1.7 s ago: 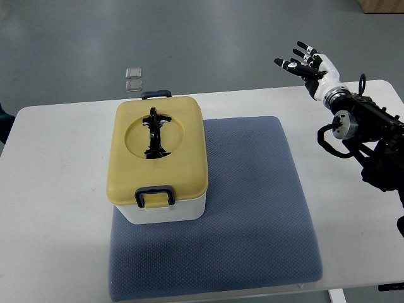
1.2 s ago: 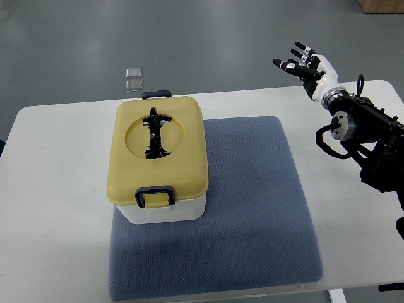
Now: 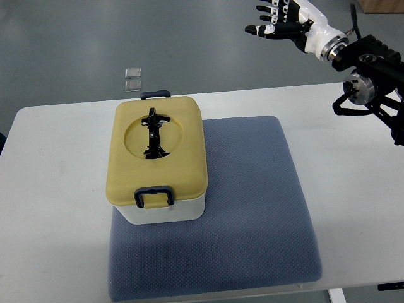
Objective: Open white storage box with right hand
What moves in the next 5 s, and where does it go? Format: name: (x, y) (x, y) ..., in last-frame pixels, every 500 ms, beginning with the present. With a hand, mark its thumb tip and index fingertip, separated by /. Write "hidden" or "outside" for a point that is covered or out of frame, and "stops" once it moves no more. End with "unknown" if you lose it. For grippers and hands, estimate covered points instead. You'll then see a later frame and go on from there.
white five-fingered robot hand: (257, 31)/(246, 29) (230, 60)/(197, 52) (204, 90)/(149, 74) (182, 115)/(110, 98) (177, 123)/(110, 124) (173, 126)/(117, 130) (166, 129)/(125, 134) (162, 130)/(133, 137) (164, 133)/(141, 140) (164, 134)/(145, 140) (162, 135)/(149, 141)

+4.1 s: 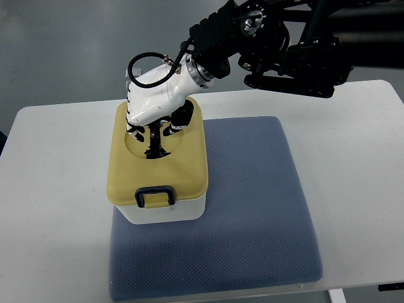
yellow lid with black handle: (158, 149) (158, 149) (158, 149) (158, 146) (157, 143) (167, 121) (194, 102) (230, 105) (250, 123) (257, 141) (248, 157)
white five-fingered robot hand: (165, 134)/(142, 140) (163, 134)/(146, 140) (162, 135)/(149, 141) (161, 131)/(150, 137) (161, 127)/(150, 133) (171, 98)/(159, 103) (200, 73)/(186, 76) (240, 77)/(227, 78) (264, 98)/(250, 98) (275, 118)/(261, 117) (269, 133)/(255, 133)

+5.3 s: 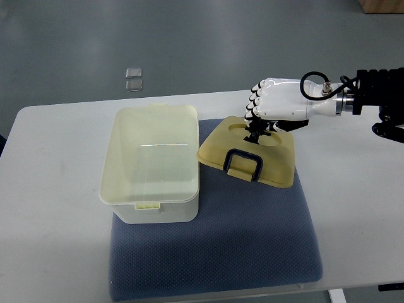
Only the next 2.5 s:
yellow lid with black handle: (250, 151) (253, 155) (257, 158) (259, 161) (260, 164) (260, 167)
white five-fingered robot hand: (267, 129)/(254, 128) (269, 133)/(257, 132) (272, 137)/(260, 137) (269, 119)/(257, 119) (258, 71)/(245, 70) (247, 23)/(234, 20)

